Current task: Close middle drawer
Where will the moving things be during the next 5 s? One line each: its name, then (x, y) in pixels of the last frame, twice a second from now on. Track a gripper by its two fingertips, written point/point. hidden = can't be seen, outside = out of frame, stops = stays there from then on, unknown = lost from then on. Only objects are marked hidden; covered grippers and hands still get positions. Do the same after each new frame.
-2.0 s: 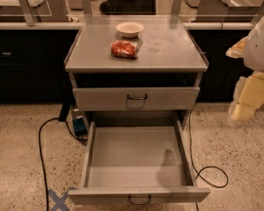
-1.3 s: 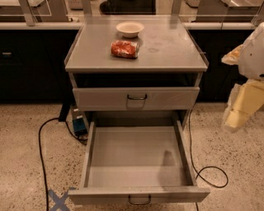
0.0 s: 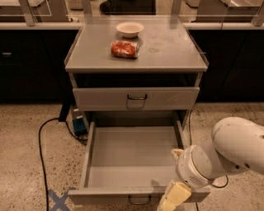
gray drawer with metal handle: (137, 163) (137, 163) (137, 163) (137, 163) (137, 163) (137, 163) (137, 163) (137, 163) (137, 163) (137, 158) (137, 156)
robot gripper: (172, 151)/(161, 209) (170, 158)/(158, 209) (166, 175)/(155, 209) (160, 197)/(150, 209) (156, 206)/(147, 209) (156, 208)/(146, 209) (160, 205)/(150, 209) (161, 205)/(150, 209) (160, 202)/(149, 209) (155, 194)/(144, 209) (152, 185)/(139, 209)

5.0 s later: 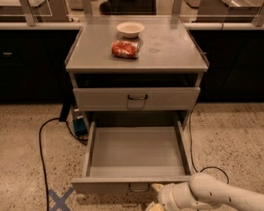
gray drawer with metal handle: (137, 156) (137, 150) (137, 146) (137, 143) (137, 140) (137, 139) (137, 137) (137, 134) (137, 133) (136, 129) (136, 128)
robot gripper: (152, 185)/(139, 209) (150, 176)/(137, 209) (146, 169)/(134, 206) (150, 162)/(138, 197) (152, 157)/(140, 190) (153, 156)/(141, 187) (155, 151)/(144, 179) (156, 146)/(144, 174) (155, 143)/(143, 171) (154, 139)/(142, 164) (153, 136)/(142, 159)

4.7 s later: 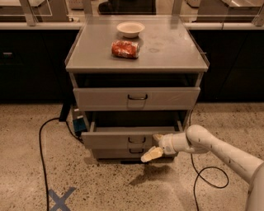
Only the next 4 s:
gray drawer with metal handle: (136, 128) (136, 127) (136, 126) (136, 124) (136, 124) (136, 124) (136, 124) (136, 123) (136, 120)
robot gripper: (153, 136)/(142, 160) (153, 135)/(142, 159) (151, 129)/(141, 153) (150, 123)/(139, 147) (149, 125)/(139, 150) (148, 128)/(138, 154) (148, 131)/(138, 155) (148, 130)/(138, 154) (148, 124)/(139, 147)

